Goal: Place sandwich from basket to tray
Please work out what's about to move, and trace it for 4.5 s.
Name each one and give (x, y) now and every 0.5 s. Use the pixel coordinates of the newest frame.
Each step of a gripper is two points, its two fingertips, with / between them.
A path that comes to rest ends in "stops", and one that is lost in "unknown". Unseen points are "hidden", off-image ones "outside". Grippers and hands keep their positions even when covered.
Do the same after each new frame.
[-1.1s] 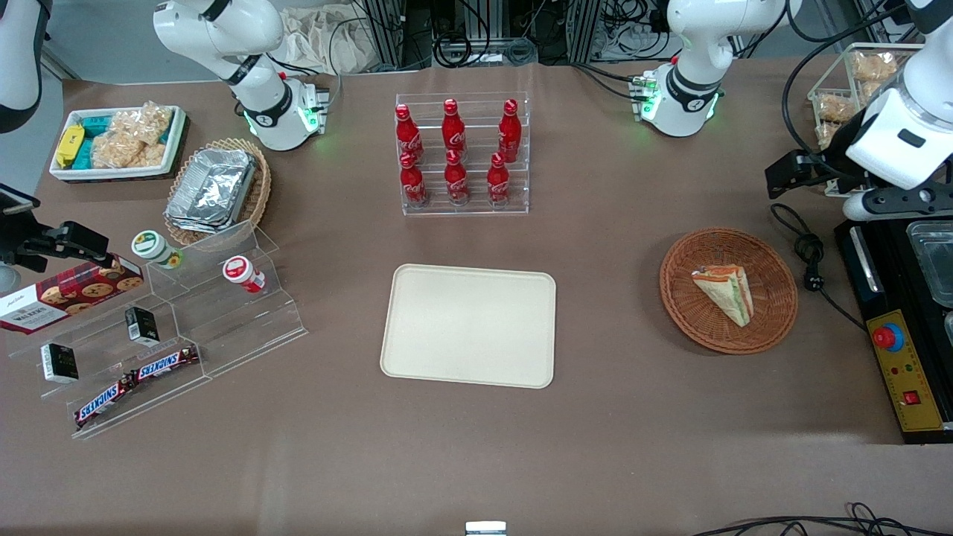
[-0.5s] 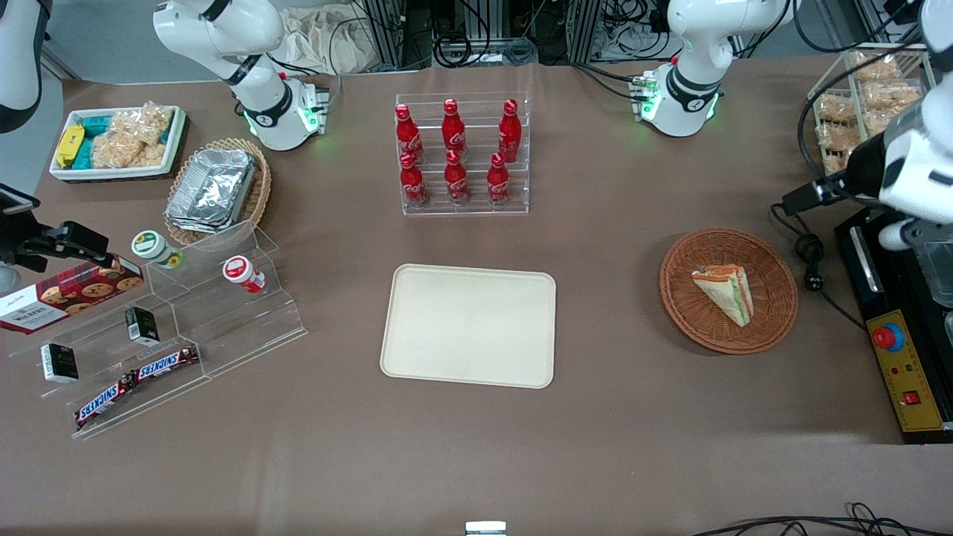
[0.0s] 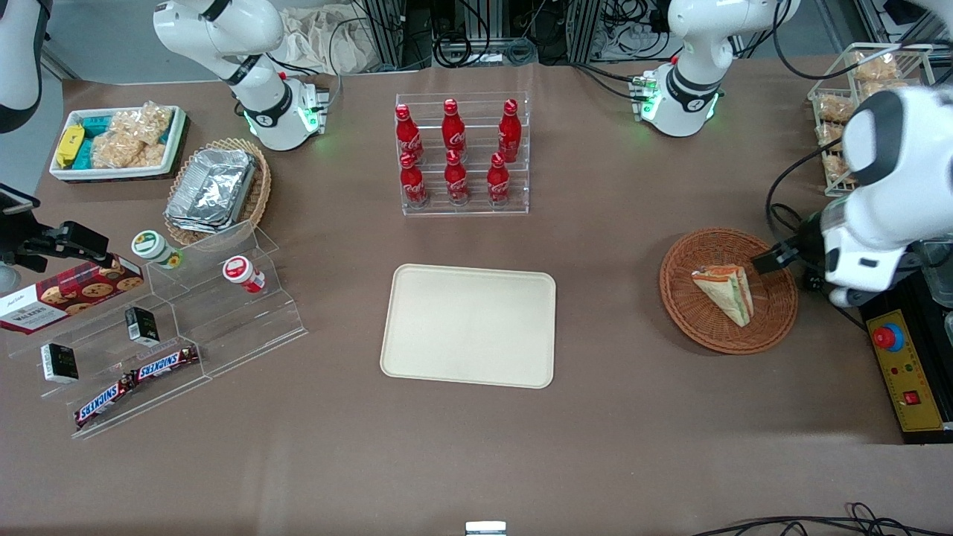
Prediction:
triangular wrapped sandwich: (725, 292) (725, 292) (726, 292) (739, 291) (684, 279) (578, 292) (537, 311) (530, 319) stops
gripper: (756, 270)/(794, 245) (723, 294)/(748, 267) (722, 300)/(741, 277) (744, 289)/(753, 281) (679, 270)/(686, 266) (567, 274)/(575, 274) (534, 297)/(542, 298) (521, 315)/(553, 315) (606, 315)/(652, 305) (730, 239)/(786, 228)

